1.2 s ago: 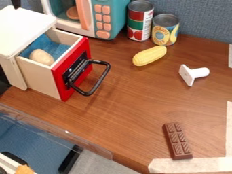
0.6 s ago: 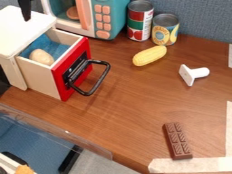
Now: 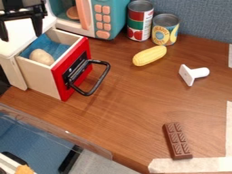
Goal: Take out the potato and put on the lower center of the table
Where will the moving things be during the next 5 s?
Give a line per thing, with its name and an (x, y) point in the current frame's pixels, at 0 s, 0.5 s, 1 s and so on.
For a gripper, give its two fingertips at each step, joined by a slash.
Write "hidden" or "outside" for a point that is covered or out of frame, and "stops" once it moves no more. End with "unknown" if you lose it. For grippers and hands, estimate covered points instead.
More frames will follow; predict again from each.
beige potato: (42, 58) (42, 58) (42, 58) (43, 59) (45, 59) (46, 60) (45, 56) (38, 39) (42, 25) (84, 54) (124, 91)
black robot gripper: (6, 41)/(39, 36) (19, 47)/(49, 41) (25, 53)/(54, 46) (29, 60)/(57, 53) (32, 64)/(59, 57) (34, 67)/(59, 60) (34, 64)/(59, 57) (25, 48)/(53, 40) (27, 34)/(59, 25) (69, 61)/(101, 56) (108, 93)/(139, 94)

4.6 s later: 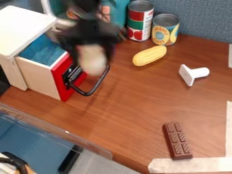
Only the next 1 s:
beige potato: (92, 60) (125, 93) (132, 101)
black robot gripper: (77, 67)/(109, 62) (110, 95)/(140, 96) (118, 103)/(147, 106)

